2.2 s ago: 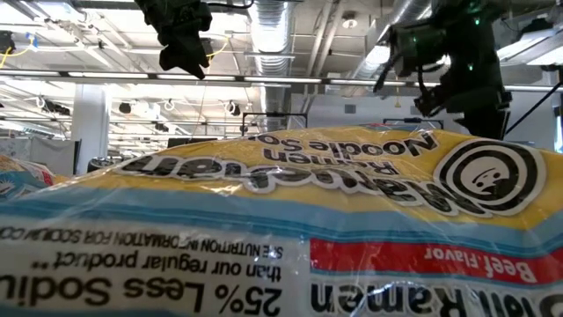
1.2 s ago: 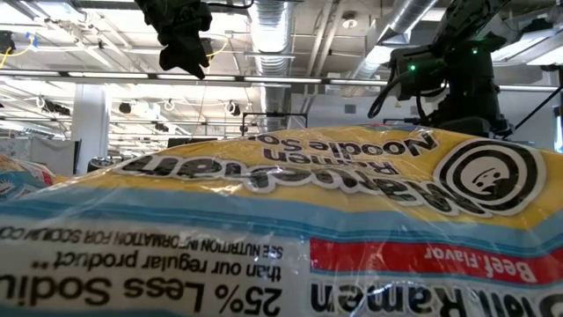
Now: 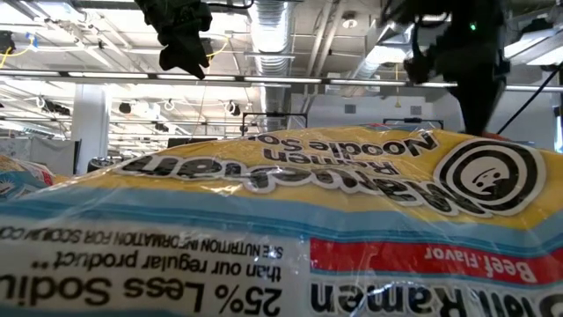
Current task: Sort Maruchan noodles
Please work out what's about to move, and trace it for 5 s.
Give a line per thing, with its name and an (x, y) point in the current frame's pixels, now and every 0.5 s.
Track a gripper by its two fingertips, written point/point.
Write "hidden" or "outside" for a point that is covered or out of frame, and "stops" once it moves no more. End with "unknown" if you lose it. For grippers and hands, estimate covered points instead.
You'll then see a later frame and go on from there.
dark orange noodle packet: (475, 157) (420, 122) (387, 118) (380, 128) hidden hidden hidden hidden hidden hidden hidden
robot's left gripper: (204, 77)/(207, 67) (204, 77)/(207, 67) (204, 77)/(207, 67) (204, 77)/(207, 67) (204, 77)/(207, 67) (203, 78)/(207, 68) (203, 78)/(207, 68) (203, 78)/(207, 69) (197, 81)/(201, 72) (190, 87)/(195, 77) (164, 76)/(167, 59)
robot's right gripper: (474, 139)/(474, 139) (416, 104)/(416, 104) (389, 106)/(389, 106) (389, 128)/(389, 128) (388, 156)/(388, 156) (382, 165)/(382, 165) (384, 167)/(386, 163) (387, 160)/(391, 153) (371, 131)/(377, 127) (365, 110)/(369, 107) (357, 79)/(360, 79)

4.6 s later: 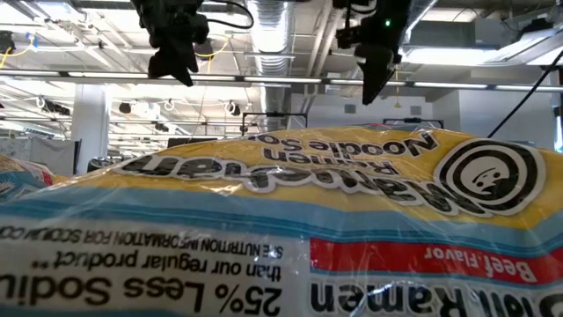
yellow and blue ramen packet: (16, 183) (16, 183) (16, 183) (16, 183) (16, 183) (15, 185) (14, 187) (13, 189) (14, 184) (23, 169) (67, 131)
robot's left gripper: (192, 84)/(196, 72) (153, 73)/(155, 54) (110, 46)/(106, 19) (41, 29)/outside outside outside outside outside outside (3, 145)/(3, 145) (67, 106)/(67, 106)
robot's right gripper: (365, 104)/(368, 102) (357, 77)/(360, 77) (365, 79)/(368, 79) (365, 78)/(368, 79) (365, 79)/(368, 79) (364, 78)/(367, 79) (362, 78)/(366, 79) (362, 78)/(366, 79) (362, 78)/(366, 79) (362, 77)/(365, 79) (343, 45)/(344, 60)

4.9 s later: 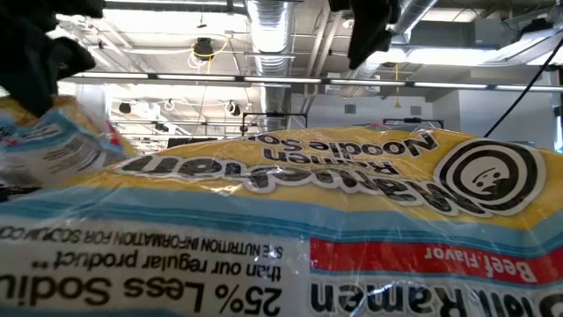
yellow and blue ramen packet: (53, 143) (123, 86) (179, 49) (211, 24) (219, 22) (217, 27) (216, 32) (216, 35) (219, 41) (227, 50) (235, 59)
robot's left gripper: (55, 114)/(55, 114) (130, 64)/(130, 64) (181, 28)/(181, 28) outside outside outside outside (221, 1)/(221, 1) (221, 1)/(221, 1) (221, 4)/(221, 4) outside
robot's right gripper: (350, 57)/(351, 68) (328, 19)/(330, 45) outside/(310, 14) outside/(307, 9) (277, 1)/(289, 39) outside/(276, 37) outside/(246, 12) outside/(235, 2) outside/(226, 6) (220, 8)/(224, 23) (234, 32)/(234, 32)

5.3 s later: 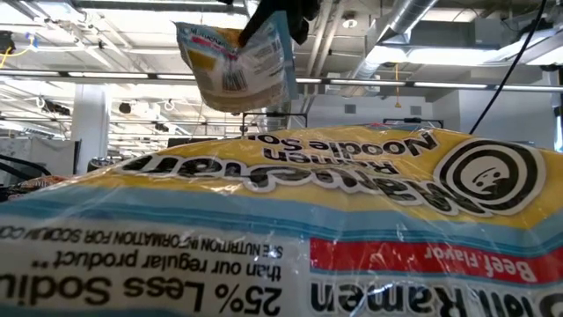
yellow and blue ramen packet: (239, 64) (275, 95) (306, 123) (313, 136) (310, 144) (308, 150) hidden hidden hidden hidden hidden
robot's right gripper: (244, 42)/(244, 43) (283, 84)/(283, 84) (304, 104)/(304, 104) (313, 110)/(313, 110) (311, 115)/(311, 115) (312, 134)/(312, 133) (320, 141)/(318, 140) (325, 144)/(323, 142) (324, 127)/(323, 126) (323, 132)/(323, 135) (320, 158)/(320, 160)

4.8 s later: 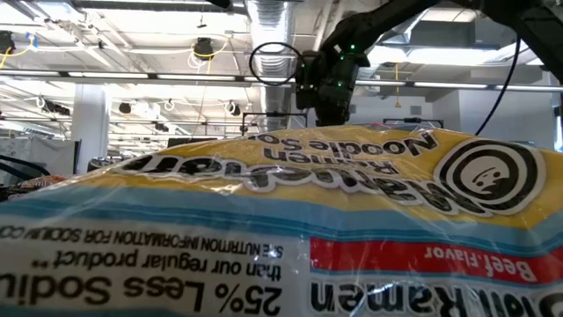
robot's left gripper: (231, 3)/(231, 3) (231, 3)/(231, 3) (231, 3)/(231, 3) (230, 4)/(230, 4) (235, 25)/(235, 25) (233, 50)/(233, 50) (236, 62)/(236, 62) stops
robot's right gripper: (321, 150)/(321, 153) (315, 164)/(316, 166) (313, 153)/(315, 156) (308, 127)/(310, 129) (315, 130)/(317, 132) (314, 131)/(317, 134) (323, 143)/(324, 150) (321, 155)/(321, 162) (320, 159)/(320, 160) (324, 155)/(324, 155) (316, 142)/(316, 142)

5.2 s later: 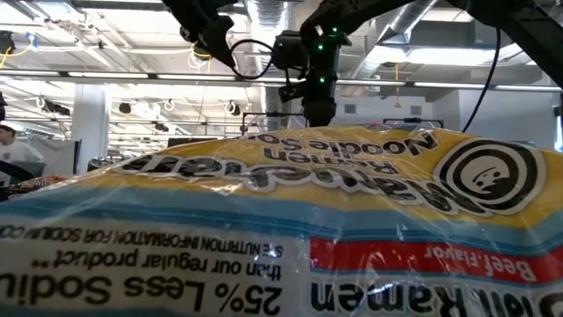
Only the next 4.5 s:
robot's left gripper: (234, 65)/(234, 65) (233, 66)/(233, 66) (232, 67)/(232, 67) (231, 68)/(231, 68) (231, 69)/(231, 69) (231, 69)/(231, 69) (230, 69)/(230, 69) (229, 71)/(229, 71) (228, 72)/(228, 72) (222, 76)/(222, 76)
robot's right gripper: (318, 145)/(318, 144) (333, 146)/(333, 146) (329, 147)/(329, 145) (328, 133)/(329, 135) (330, 155)/(331, 157) (328, 171)/(329, 172) (311, 172)/(313, 173) (318, 186)/(320, 186) (315, 174)/(317, 174) (325, 148)/(326, 150)

